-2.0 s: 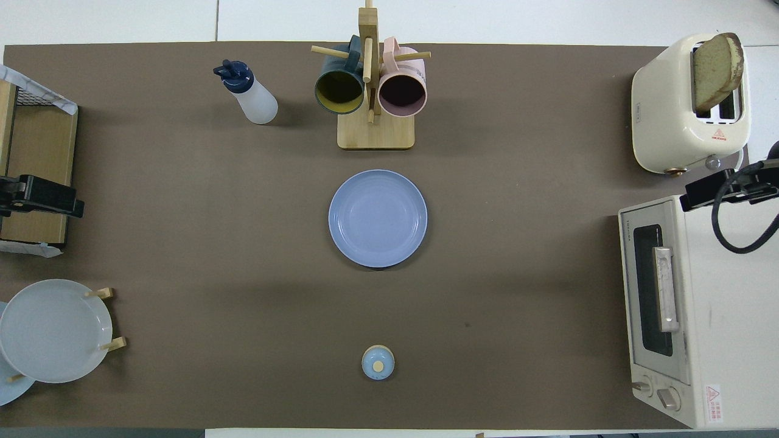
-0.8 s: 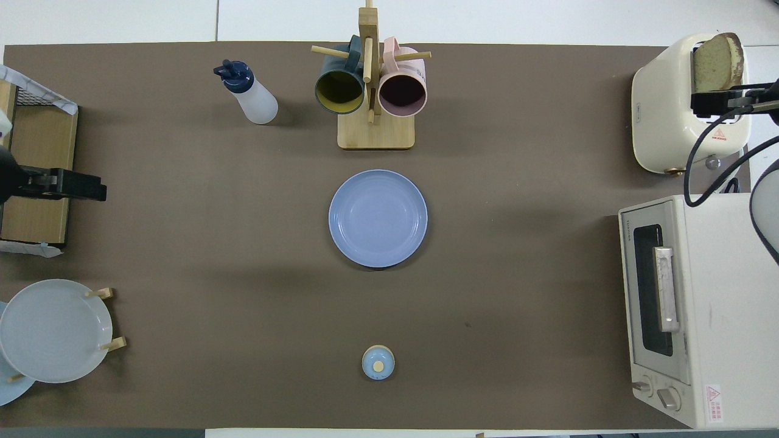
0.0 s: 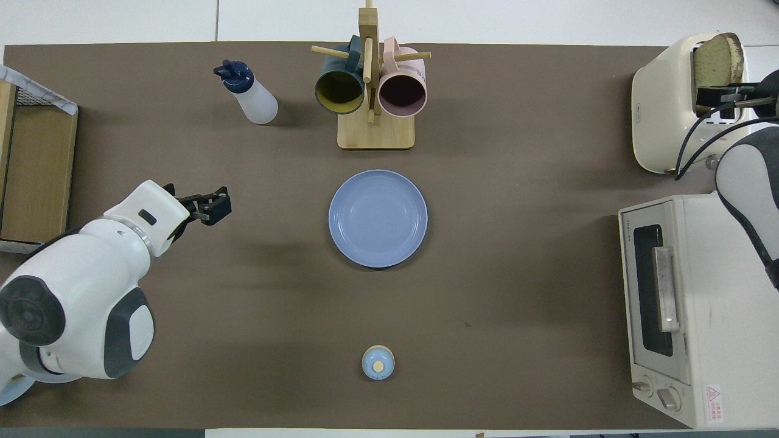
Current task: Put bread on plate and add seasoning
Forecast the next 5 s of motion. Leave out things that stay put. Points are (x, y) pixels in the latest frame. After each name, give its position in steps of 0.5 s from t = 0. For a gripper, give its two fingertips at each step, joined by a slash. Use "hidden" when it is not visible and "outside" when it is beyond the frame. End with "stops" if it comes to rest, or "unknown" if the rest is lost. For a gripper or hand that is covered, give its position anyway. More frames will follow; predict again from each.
slice of bread: (716, 77) (718, 75) (724, 71) (662, 114) (523, 168) (461, 186) (399, 205) (378, 214) (382, 218) (386, 218) (393, 220)
squeeze bottle with blue cap: (250, 94) (250, 94) (250, 94) (250, 94) (250, 94) (250, 94) (250, 94) (249, 93) (248, 92) (242, 89) (223, 76)
robot's left gripper: (223, 188)/(175, 186) (250, 169)/(206, 168) (264, 143)/(221, 144) (269, 115)/(226, 119) (273, 104)/(230, 108) (270, 97)/(227, 102) (269, 97)/(227, 102) (262, 96)/(238, 99) (260, 96)/(241, 99) (253, 95)/(237, 97) (231, 82)/(213, 82)
robot's right gripper: (754, 86)/(702, 90) (740, 71)/(720, 76) (753, 61)/(746, 63) (688, 98)/(682, 100) (537, 159)/(532, 159) (435, 194)/(431, 194) (382, 211)/(378, 211) (385, 213)/(381, 214) (396, 220)/(393, 220) (407, 222)/(388, 224) (428, 231)/(382, 237)

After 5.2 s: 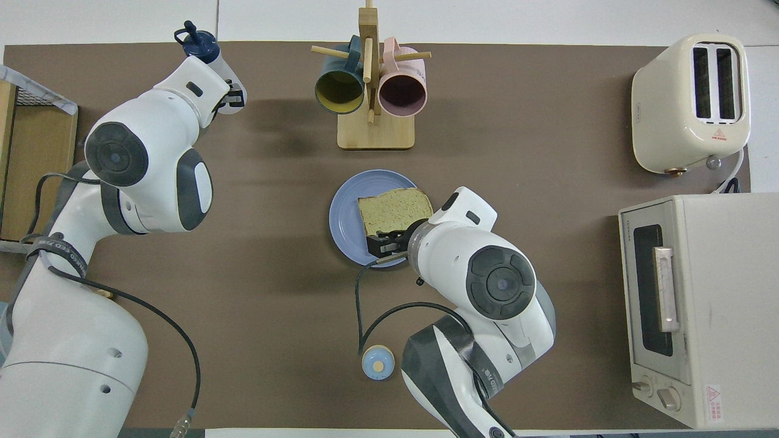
squeeze bottle with blue cap: (217, 72) (198, 100) (184, 161) (216, 236) (239, 278) (240, 285) stops
robot's left gripper: (227, 82)/(209, 82) (207, 107)/(188, 101) (179, 180)/(164, 165) (210, 258)/(202, 237) (229, 291)/(224, 269) stops
robot's right gripper: (427, 227)/(380, 235) (421, 218)/(369, 228) (407, 219)/(351, 217) (378, 234)/(319, 217) (349, 230)/(301, 207) (293, 254)/(256, 241) (295, 254)/(264, 243) (292, 256)/(271, 249) (284, 253)/(282, 253) (297, 259)/(269, 249) (292, 258)/(276, 252)

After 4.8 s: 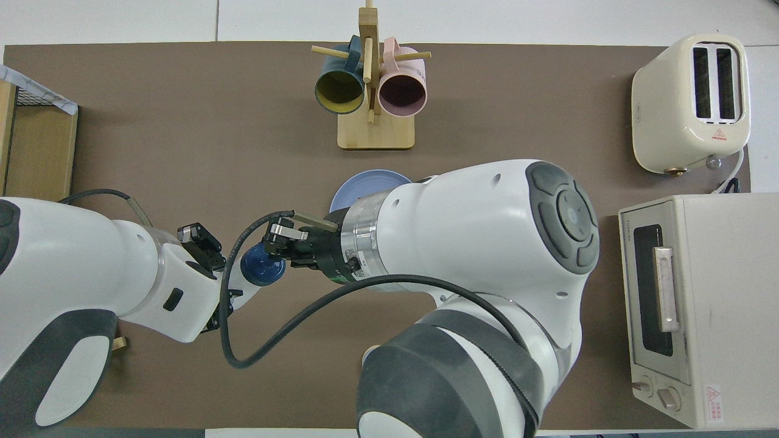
robot's right gripper: (294, 258)/(274, 251) (283, 268)/(268, 264) (281, 266)/(273, 264) (278, 236)/(274, 235) (297, 231)/(274, 221) (307, 245)/(277, 233) (291, 260)/(267, 252) (290, 255)/(275, 250) (289, 252)/(276, 248) (286, 251)/(280, 248) (300, 221)/(297, 219)

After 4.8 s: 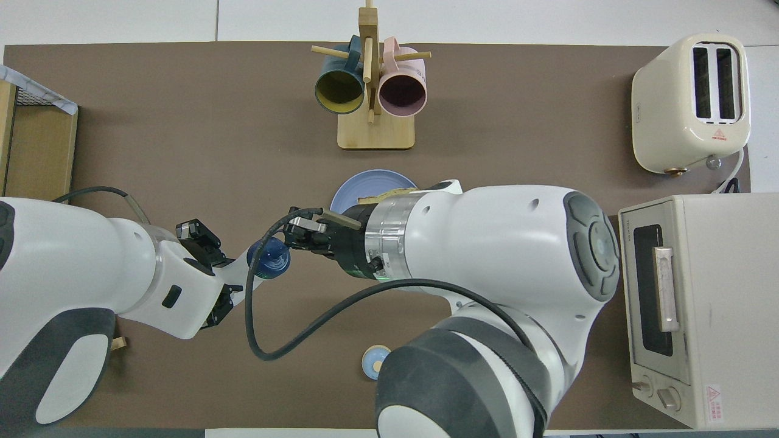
squeeze bottle with blue cap: (242, 279) (242, 278) (241, 272) (245, 243) (274, 223) (299, 225) (303, 224) (298, 220) (291, 220) (289, 224) (299, 228)
robot's left gripper: (234, 286)/(229, 264) (234, 286)/(229, 264) (233, 285)/(228, 263) (232, 253)/(225, 232) (252, 237)/(244, 218) (282, 242)/(277, 223) (296, 235)/(293, 217) (286, 228)/(285, 209) (278, 228)/(278, 208) (277, 233)/(280, 214) (287, 233)/(291, 215)
robot's right gripper: (294, 241)/(290, 240) (304, 211)/(302, 209) (412, 210)/(373, 196) (671, 178)/(608, 176) (693, 197)/(627, 197) (707, 212)/(641, 210) (728, 206)/(662, 204) (742, 201)/(677, 202) stops

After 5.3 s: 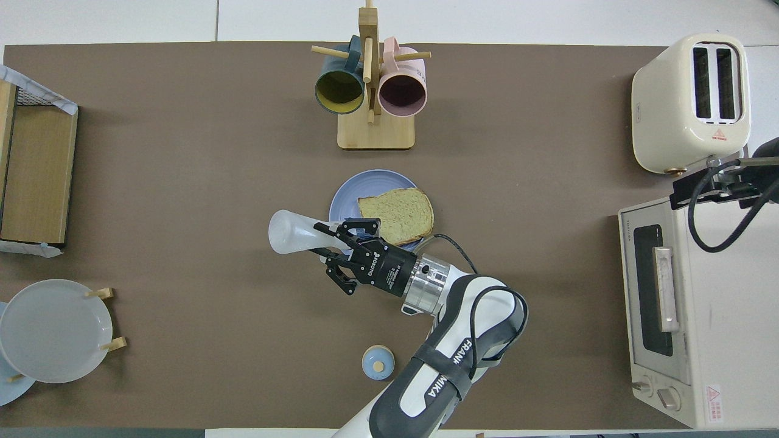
squeeze bottle with blue cap: (314, 235) (301, 223) (304, 213) (320, 218) (291, 199) (275, 181) (251, 146) (223, 104) (213, 76) (205, 71) (223, 73)
robot's left gripper: (308, 243)/(314, 225) (293, 233)/(298, 215) (297, 223)/(302, 204) (315, 228)/(321, 210) (280, 205)/(284, 187) (265, 190)/(261, 171) (232, 172)/(218, 154) (210, 136)/(188, 124) (220, 95)/(198, 92) (218, 82)/(197, 83) (235, 82)/(217, 82)

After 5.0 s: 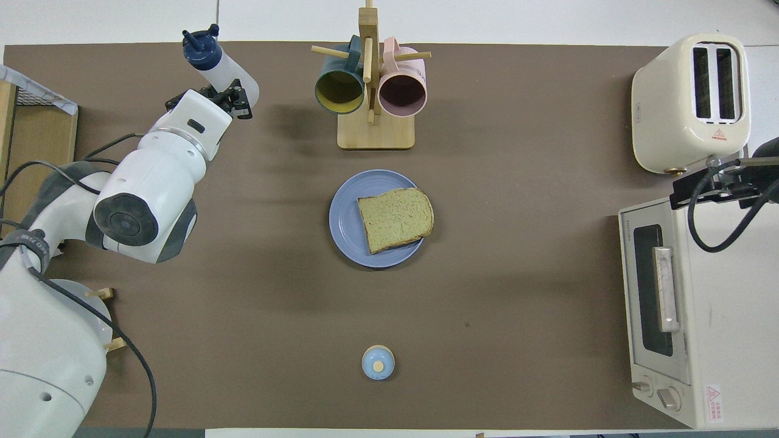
squeeze bottle with blue cap: (223, 73) (230, 79) (236, 85) (239, 88) stops
robot's left gripper: (235, 82)/(217, 82) (243, 88)/(226, 88) (246, 92)/(229, 92) (247, 95)/(230, 94) (247, 99)/(232, 98) (259, 113)/(217, 111) (255, 130)/(212, 128) (280, 151)/(236, 148) (281, 162)/(231, 161) (246, 180)/(187, 183) (166, 190)/(97, 190)

